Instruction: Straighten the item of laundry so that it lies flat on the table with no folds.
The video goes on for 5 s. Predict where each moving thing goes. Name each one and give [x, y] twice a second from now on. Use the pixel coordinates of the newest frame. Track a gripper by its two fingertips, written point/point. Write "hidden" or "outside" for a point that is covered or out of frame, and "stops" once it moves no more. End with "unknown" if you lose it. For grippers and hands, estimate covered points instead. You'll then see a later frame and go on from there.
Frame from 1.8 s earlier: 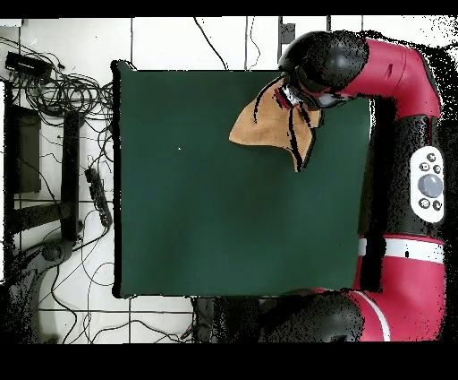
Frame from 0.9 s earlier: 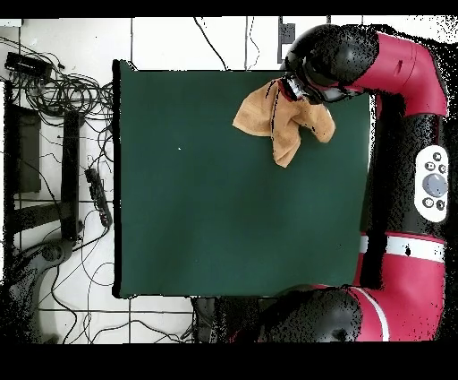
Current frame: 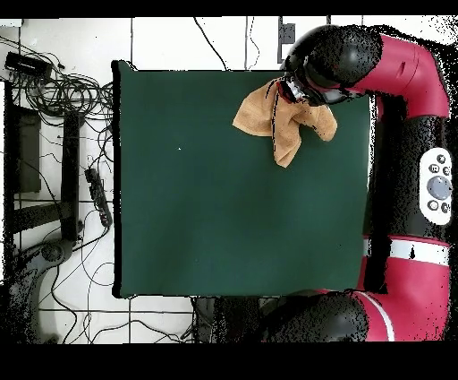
gripper: [284, 94]/[298, 85] [281, 99]/[295, 89] [279, 92]/[294, 82] [274, 93]/[289, 83] [268, 99]/[281, 89] [263, 108]/[276, 99] [256, 118]/[268, 110] [244, 123]/[255, 115] [248, 107]/[260, 100] [260, 88]/[273, 80] [276, 65]/[291, 57]

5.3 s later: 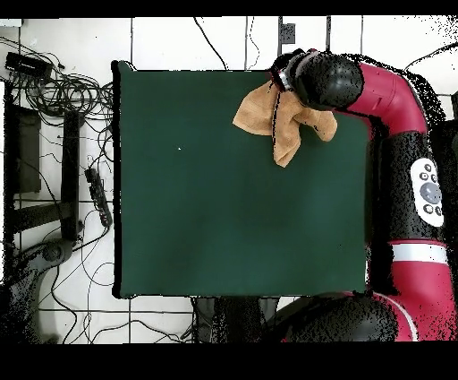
gripper: [277, 73]/[291, 64] [274, 84]/[288, 75] [284, 89]/[298, 80] [289, 94]/[303, 85] [296, 95]/[310, 87] [298, 104]/[312, 96] [291, 119]/[304, 111] [278, 132]/[291, 124] [269, 139]/[282, 131] [261, 145]/[272, 138] [258, 141]/[269, 135]

